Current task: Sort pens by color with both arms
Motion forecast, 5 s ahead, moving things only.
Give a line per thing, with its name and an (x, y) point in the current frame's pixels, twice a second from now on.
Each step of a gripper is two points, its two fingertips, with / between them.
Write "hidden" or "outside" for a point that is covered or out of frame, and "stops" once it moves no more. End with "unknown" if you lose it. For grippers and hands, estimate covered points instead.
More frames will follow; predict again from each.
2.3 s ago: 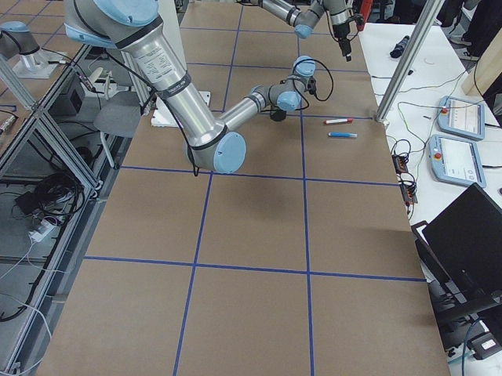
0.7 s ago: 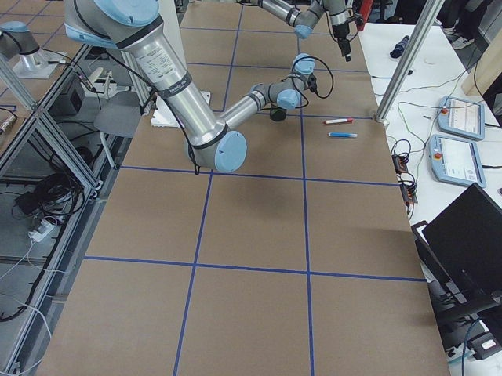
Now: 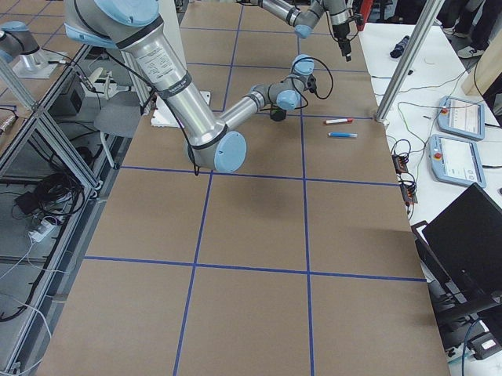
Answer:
green highlighter pen: hidden hidden hidden hidden (322, 84) (330, 88) (339, 94) (346, 100) (341, 107) (338, 111) (336, 114)
robot's left gripper: (345, 57)/(349, 62) (345, 57)/(349, 61) (345, 57)/(349, 62) (345, 57)/(349, 61) (344, 55)/(348, 60) (341, 52)/(345, 57) (338, 53)/(341, 57) (339, 50)/(342, 54) stops
robot's right gripper: (282, 101)/(284, 106) (282, 101)/(283, 104) (286, 91)/(287, 94) (295, 76)/(296, 79) (317, 73)/(318, 77) (332, 80)/(332, 83) (341, 85)/(341, 88) (339, 93)/(339, 95) (335, 100)/(335, 102) (335, 91)/(337, 98) (349, 75)/(354, 88)

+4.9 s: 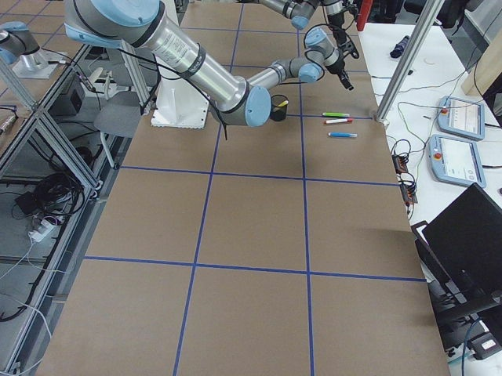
robot's left gripper: (340, 47)/(344, 51) (332, 56)/(337, 61) (312, 75)/(313, 85) (298, 90)/(297, 102) (290, 92)/(289, 104) (287, 96)/(285, 107) (285, 98)/(283, 107) stops
robot's right gripper: (347, 77)/(352, 89) (357, 72)/(361, 87) (353, 97)/(353, 114) (342, 109)/(339, 126) (339, 115)/(335, 132) (338, 116)/(335, 134) stops

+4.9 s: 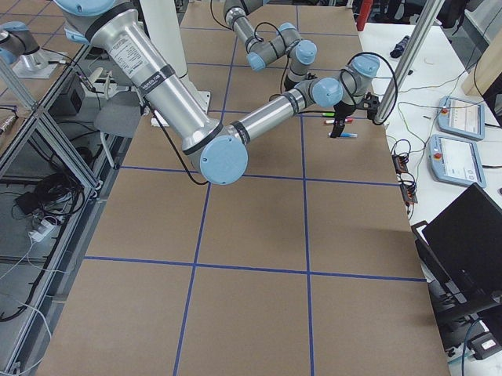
yellow highlighter pen: hidden hidden (291, 70) hidden hidden hidden hidden hidden hidden hidden (336, 107)
robot's left gripper: (284, 102)/(284, 105) (288, 93)/(287, 95) (295, 68)/(295, 71) (314, 50)/(314, 52) (342, 56)/(342, 58) (358, 67)/(359, 69) (351, 79)/(352, 81) (346, 88)/(347, 89) (345, 88)/(346, 89) (338, 84)/(341, 89) (341, 71)/(342, 79)
robot's right gripper: (335, 119)/(332, 137) (335, 116)/(333, 134) (336, 113)/(333, 132) (335, 111)/(333, 129) (335, 112)/(333, 130) (334, 115)/(332, 133) (334, 116)/(332, 134) (334, 116)/(332, 134) (334, 116)/(332, 134) (335, 110)/(334, 128) (340, 110)/(339, 128)

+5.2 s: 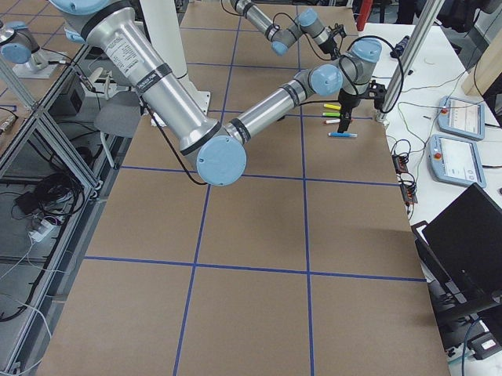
robot's left gripper: (343, 62)/(344, 71) (341, 31)/(337, 44) (326, 9)/(320, 19) (306, 2)/(302, 11) outside/(298, 3) outside outside stops
robot's right gripper: (342, 114)/(340, 132) (347, 131)/(347, 149) (351, 159)/(351, 178) (330, 199)/(327, 223) (305, 221)/(299, 246) (290, 236)/(286, 263) (289, 234)/(283, 260) (288, 222)/(281, 247) (286, 223)/(278, 249) stops

